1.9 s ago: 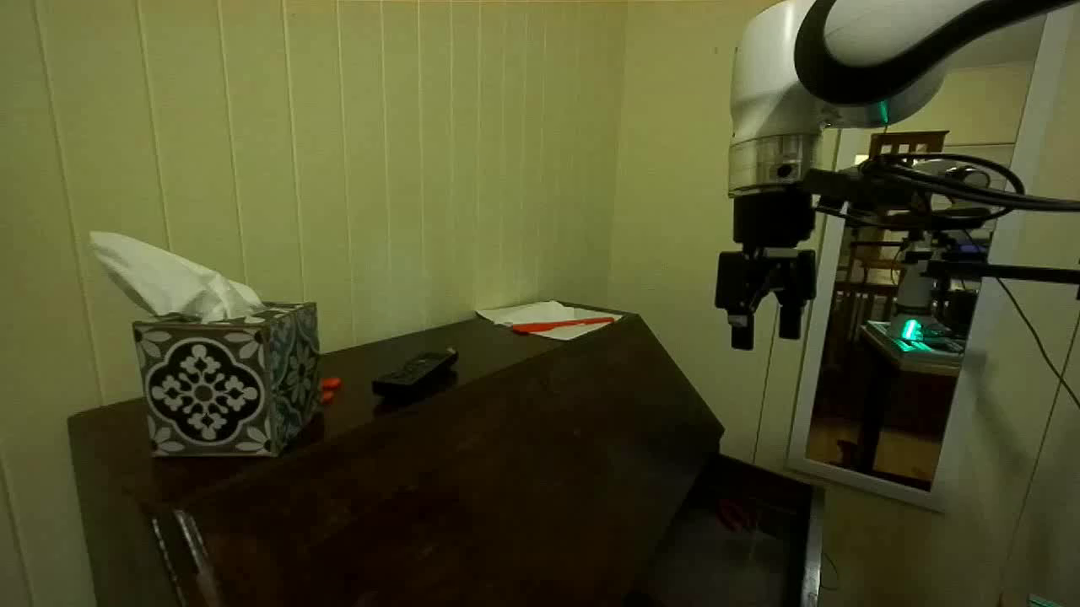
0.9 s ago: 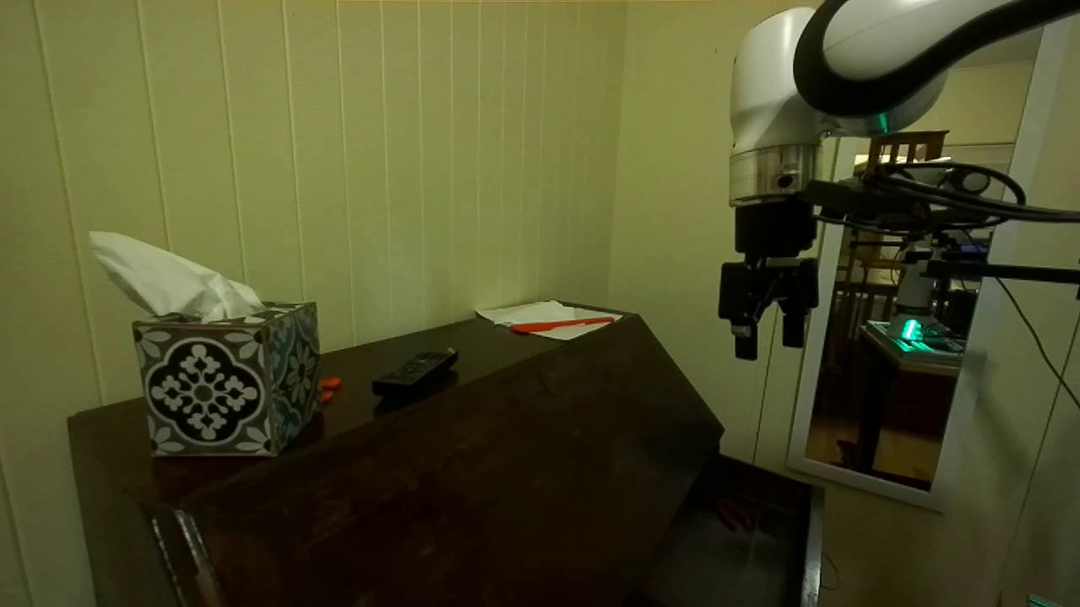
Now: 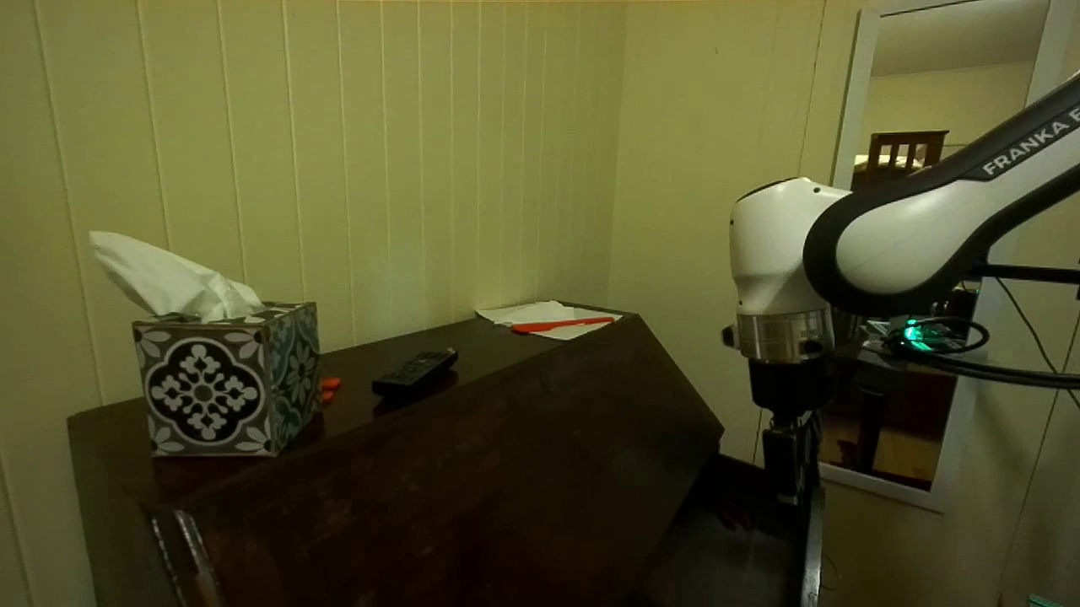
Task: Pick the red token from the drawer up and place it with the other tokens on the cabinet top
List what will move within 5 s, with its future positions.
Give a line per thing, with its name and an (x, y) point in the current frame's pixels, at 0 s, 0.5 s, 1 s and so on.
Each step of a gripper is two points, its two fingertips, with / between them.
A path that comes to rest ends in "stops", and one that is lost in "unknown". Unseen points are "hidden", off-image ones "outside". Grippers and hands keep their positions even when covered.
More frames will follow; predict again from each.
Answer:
gripper: (811, 481)/(795, 517) (754, 548)/(739, 592) outside outside outside outside outside outside outside outside outside

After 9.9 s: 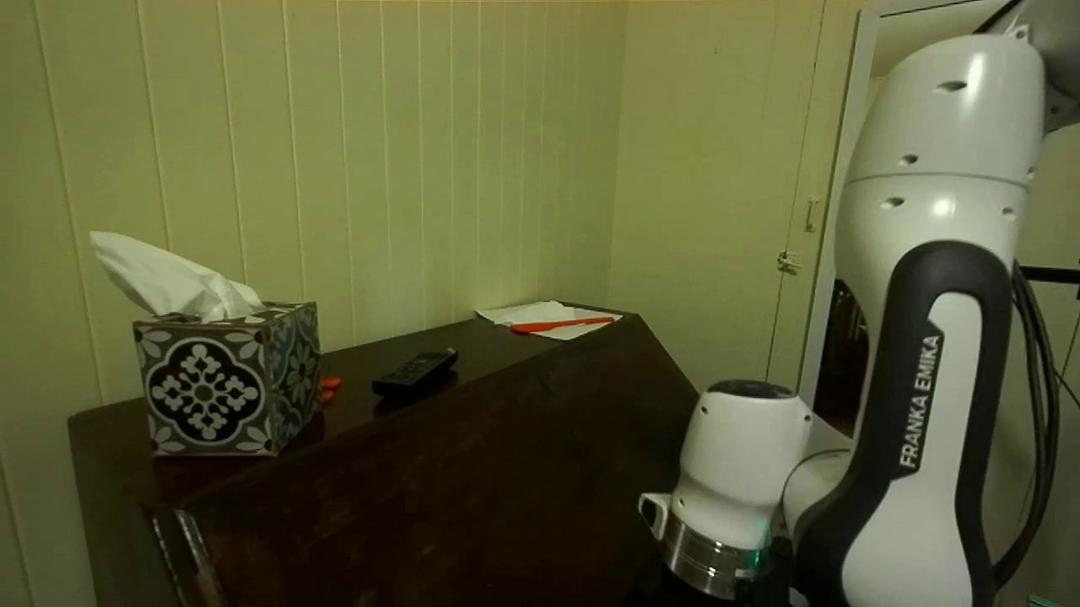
red token: hidden hidden (478, 597) (449, 426) (432, 386) (417, 355) (382, 332) (358, 336) (351, 369) (348, 386) (348, 388)
gripper: outside outside (483, 586)/(458, 597) (455, 435)/(433, 432) (447, 336)/(427, 327) (434, 343)/(413, 336) (371, 343)/(349, 339) (367, 318)/(346, 317) (364, 332)/(341, 333) (372, 304)/(323, 303) (462, 244)/(417, 250)

